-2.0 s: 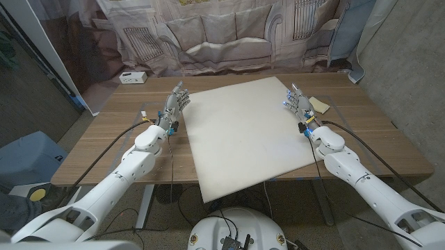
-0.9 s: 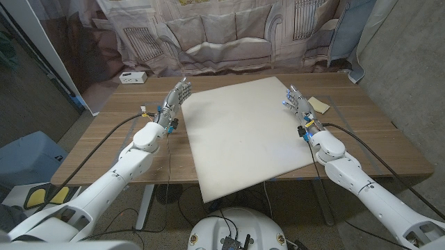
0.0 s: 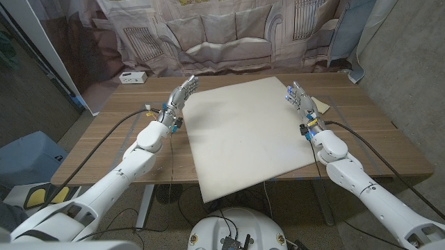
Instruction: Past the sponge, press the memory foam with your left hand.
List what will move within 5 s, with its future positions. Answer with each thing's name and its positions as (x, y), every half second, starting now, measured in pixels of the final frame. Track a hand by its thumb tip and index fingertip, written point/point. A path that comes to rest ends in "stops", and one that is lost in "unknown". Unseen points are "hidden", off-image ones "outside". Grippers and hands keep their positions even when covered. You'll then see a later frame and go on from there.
left robot hand: (193, 76)/(197, 78) (197, 76)/(202, 78) (205, 81)/(208, 78) (211, 84)/(212, 79) (218, 89)/(216, 80) (225, 96)/(219, 82) (229, 102)/(222, 86) (233, 106)/(225, 89) (236, 109)/(228, 92) (237, 113)/(230, 97) (238, 116)/(230, 101)

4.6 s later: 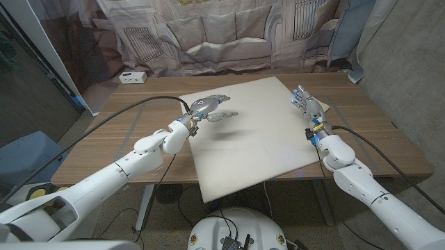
left robot hand: (238, 114)/(230, 98) (238, 116)/(230, 102) (239, 119)/(231, 105) (239, 122)/(232, 109) (240, 124)/(233, 112) (240, 126)/(234, 114) (241, 129)/(234, 117) (242, 131)/(235, 118) (242, 133)/(236, 119) stops

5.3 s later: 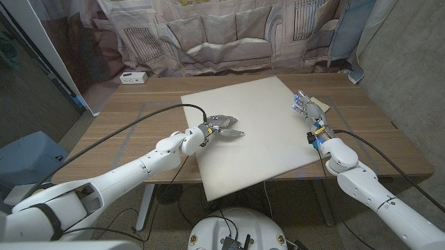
left robot hand: (245, 134)/(238, 120) (245, 135)/(238, 121) (245, 135)/(238, 121) (245, 135)/(239, 122) (245, 134)/(238, 121) (245, 131)/(238, 119) (244, 128)/(237, 115) (243, 125)/(236, 111) (242, 120)/(235, 107) (241, 114)/(233, 101) (239, 109)/(229, 97)

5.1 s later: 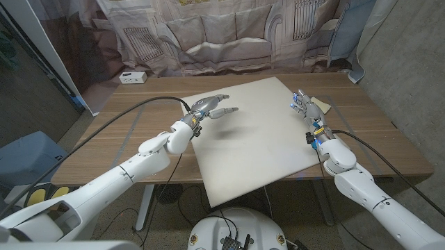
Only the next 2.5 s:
left robot hand: (238, 108)/(229, 97) (234, 104)/(226, 95) (230, 100)/(222, 94) (223, 95)/(219, 92) (217, 90)/(216, 89) (210, 85)/(213, 86)

